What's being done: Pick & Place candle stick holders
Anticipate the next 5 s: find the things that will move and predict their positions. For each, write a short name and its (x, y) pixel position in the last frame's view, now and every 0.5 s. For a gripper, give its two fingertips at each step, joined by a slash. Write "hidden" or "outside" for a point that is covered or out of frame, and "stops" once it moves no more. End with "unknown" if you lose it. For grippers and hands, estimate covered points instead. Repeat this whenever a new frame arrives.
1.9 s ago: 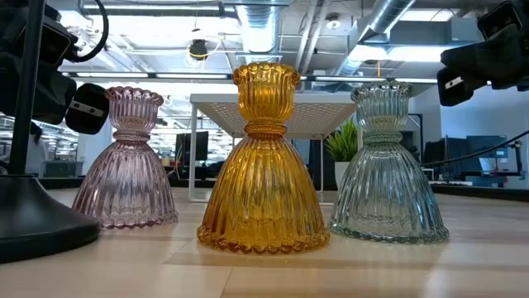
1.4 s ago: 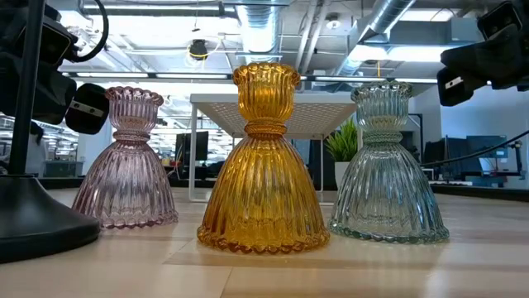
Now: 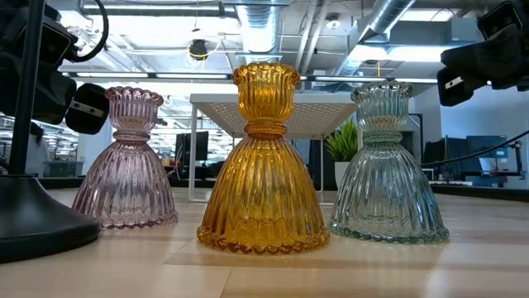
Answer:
robot's left gripper: (73, 121)/(72, 121) (74, 118)/(74, 118) (80, 105)/(79, 105) (90, 75)/(89, 75) (1, 42)/(0, 41) outside outside outside outside outside outside
robot's right gripper: (442, 58)/(442, 58) (442, 58)/(442, 58) (441, 58)/(441, 58) (441, 56)/(441, 56) (435, 57)/(435, 57) (428, 61)/(428, 61) stops

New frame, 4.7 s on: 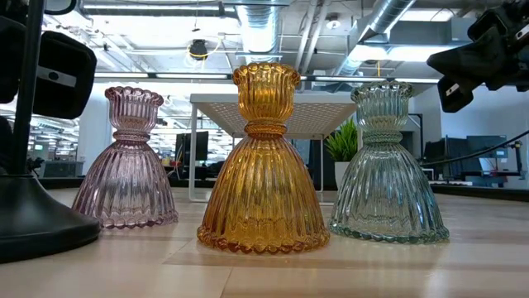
robot's left gripper: outside outside outside outside (85, 182)/(77, 180) (127, 134)/(115, 131) (147, 131)/(103, 121) (163, 127)/(110, 117) (180, 147)/(126, 141) (193, 140)/(141, 131) (193, 142)/(143, 129)

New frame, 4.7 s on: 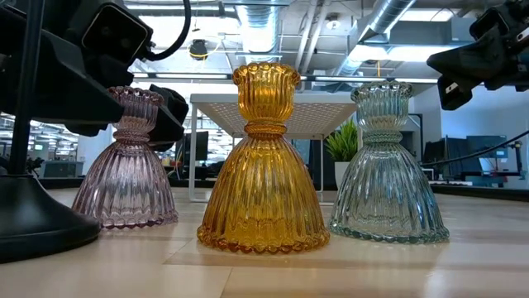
pink glass candlestick holder: (127, 158) (129, 158) (138, 155) (152, 110) (166, 65) (179, 21) (255, 51) hidden hidden hidden hidden
robot's left gripper: (193, 141)/(142, 130) (190, 141)/(146, 130) (194, 146)/(167, 137) (182, 136)/(160, 127) (178, 54)/(161, 39) (209, 13)/outside (265, 44)/(269, 37) (284, 81)/(290, 77) (278, 92)/(285, 89) (280, 93)/(287, 90) (275, 98)/(283, 95)

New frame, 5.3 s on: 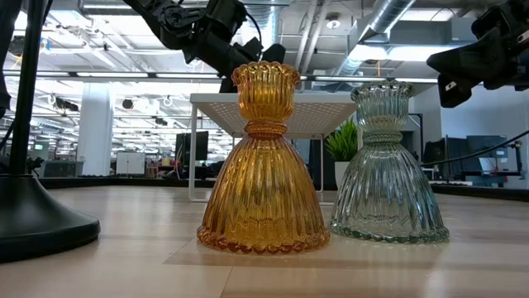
robot's left gripper: (275, 99)/(283, 96) (279, 104)/(287, 101) (279, 104)/(287, 101) (278, 104)/(288, 99) (277, 86)/(290, 78) (268, 24)/(275, 14) outside (137, 20)/(137, 20) outside outside outside

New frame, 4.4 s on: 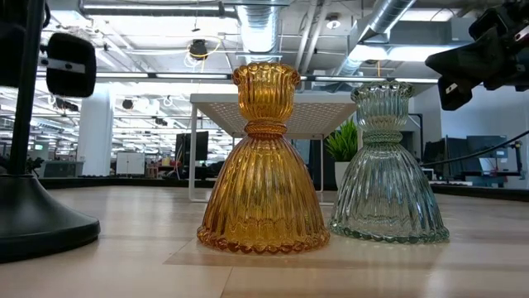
robot's left gripper: outside outside outside outside outside outside outside outside outside (38, 0)/outside (108, 12)/(106, 9)

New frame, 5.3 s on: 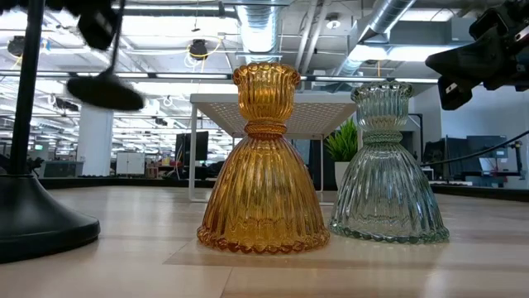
black metal candlestick holder: (112, 48) (192, 23) (230, 44) (242, 49) (251, 54) (254, 56) (251, 55) (249, 53) stops
robot's left gripper: outside outside (238, 23)/(239, 22) (251, 46)/(252, 45) (252, 56)/(252, 55) (256, 58)/(257, 57) (255, 62)/(257, 59) (252, 71)/(255, 67) (241, 58)/(246, 51) (221, 29)/(219, 15) (200, 5)/(200, 5)

